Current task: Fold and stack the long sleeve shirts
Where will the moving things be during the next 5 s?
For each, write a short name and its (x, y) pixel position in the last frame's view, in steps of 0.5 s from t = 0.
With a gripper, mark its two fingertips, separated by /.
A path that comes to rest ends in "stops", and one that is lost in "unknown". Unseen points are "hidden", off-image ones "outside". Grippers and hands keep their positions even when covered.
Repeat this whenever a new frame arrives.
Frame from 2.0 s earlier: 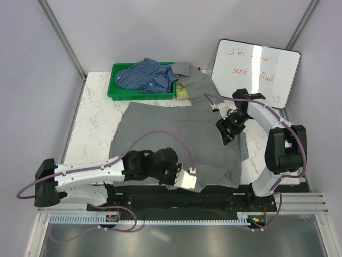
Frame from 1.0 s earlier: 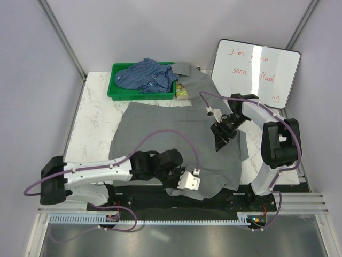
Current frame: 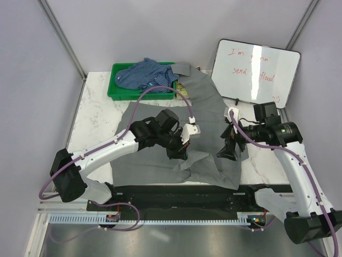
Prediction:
grey long sleeve shirt: (182, 134) (182, 134) (182, 134) (182, 133) (182, 132) (182, 129) stops
robot's left gripper: (187, 158)/(187, 158) (190, 157)/(190, 157) (168, 149)/(170, 157) (127, 175)/(127, 184) (120, 181)/(120, 183) (125, 163)/(125, 163) (127, 146)/(127, 146) (126, 144)/(126, 147) (127, 138)/(129, 144) (129, 140)/(132, 146) (128, 141)/(131, 147)
robot's right gripper: (216, 154)/(220, 137) (203, 160)/(204, 142) (204, 149)/(204, 149) (208, 135)/(208, 135) (208, 133)/(208, 133) (210, 124)/(210, 124) (213, 107)/(213, 107) (210, 111)/(210, 111) (208, 117)/(208, 117) (205, 112)/(205, 112) (198, 109)/(198, 109)

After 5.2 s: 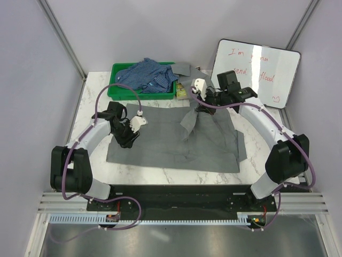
robot's left gripper: (128, 141)/(131, 147) (140, 135)/(147, 143) (173, 134)/(179, 145) (183, 133)/(183, 133) (164, 142)/(164, 142) (145, 122)/(148, 123) (134, 132)/(139, 135) (145, 143)/(152, 148) (149, 146)/(151, 148) (139, 144)/(139, 144) (127, 140)/(127, 140)
robot's right gripper: (196, 110)/(196, 110) (194, 113)/(194, 113) (194, 113)/(194, 113) (194, 113)/(194, 113) (194, 122)/(198, 111) (199, 136)/(202, 128) (201, 139)/(203, 135) (204, 141)/(206, 138) (207, 142)/(209, 139) (209, 144)/(211, 140) (211, 145)/(213, 142)

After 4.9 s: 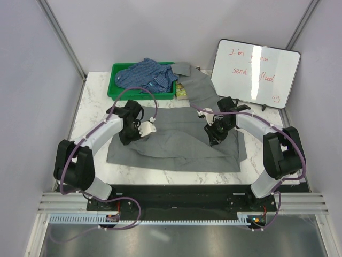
robot's left gripper: (127, 144)/(127, 144) (124, 150)/(125, 153) (126, 128)/(130, 136) (131, 137)/(136, 142) (134, 138)/(134, 138) (125, 145)/(129, 147) (154, 123)/(159, 131) (185, 124)/(185, 135) (187, 126)/(186, 135) (186, 133)/(186, 136) (188, 131)/(188, 131)
robot's right gripper: (211, 145)/(213, 142) (211, 146)/(214, 143) (211, 144)/(213, 141) (210, 144)/(213, 141) (210, 144)/(212, 141) (207, 140)/(209, 137) (208, 146)/(211, 142) (219, 155)/(222, 151) (222, 155)/(224, 152) (224, 154)/(225, 153) (225, 150)/(225, 150)

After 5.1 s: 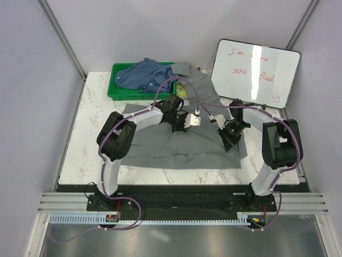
grey long sleeve shirt: (184, 126) (184, 126) (184, 130) (183, 139) (183, 141) stops
robot's left gripper: (187, 131)/(187, 131) (163, 119)/(164, 123) (137, 141)/(139, 145) (136, 157)/(139, 162) (136, 99)/(148, 112) (131, 104)/(142, 113) (128, 109)/(138, 117) (130, 116)/(134, 121) (129, 119)/(131, 123) (130, 120)/(130, 120) (126, 123)/(126, 123)
robot's right gripper: (226, 151)/(226, 151) (226, 141)/(228, 139) (224, 147)/(226, 144) (231, 160)/(233, 156) (216, 108)/(222, 103) (210, 103)/(215, 100) (211, 101)/(213, 101) (211, 101)/(211, 101) (211, 96)/(211, 96) (211, 96)/(211, 96) (215, 98)/(215, 98)

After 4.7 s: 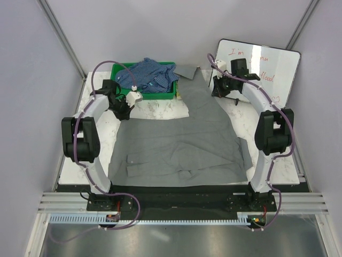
grey long sleeve shirt: (183, 141) (182, 146) (182, 153) (182, 155) (182, 152) stops
robot's left gripper: (129, 119)/(129, 119) (125, 128)/(125, 128) (124, 144)/(124, 144) (123, 147)/(125, 154) (127, 145)/(129, 150) (130, 139)/(133, 143) (133, 128)/(139, 138) (134, 128)/(141, 137) (135, 125)/(142, 134) stops
robot's right gripper: (212, 95)/(212, 95) (218, 103)/(218, 103) (223, 127)/(223, 127) (224, 143)/(229, 138) (222, 140)/(226, 137) (221, 133)/(225, 130) (213, 109)/(219, 106) (210, 112)/(216, 111) (209, 114)/(214, 115) (211, 114)/(216, 116) (212, 109)/(217, 111)

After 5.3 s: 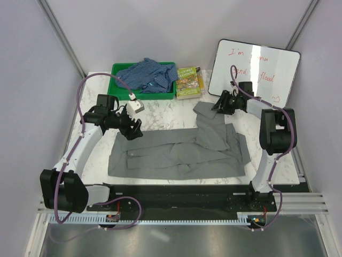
grey long sleeve shirt: (182, 149) (182, 149) (182, 149) (182, 148) (182, 149) (182, 151) (182, 151) (181, 152) (181, 153) (180, 155) (181, 156)
robot's left gripper: (136, 125)/(142, 135) (137, 125)/(143, 135) (137, 122)/(143, 132) (164, 114)/(169, 134) (183, 115)/(187, 132) (188, 106)/(193, 121) (192, 111)/(197, 126) (196, 118)/(196, 118) (186, 136)/(186, 136) (186, 191)/(186, 191) (186, 153)/(186, 153)
robot's right gripper: (213, 109)/(218, 112) (211, 111)/(216, 113) (209, 109)/(209, 109) (209, 98)/(209, 98) (209, 107)/(209, 107) (208, 116)/(208, 116) (206, 118)/(206, 118) (205, 119)/(205, 120) (219, 118)/(222, 116) (218, 118)/(220, 117) (207, 130)/(212, 127)

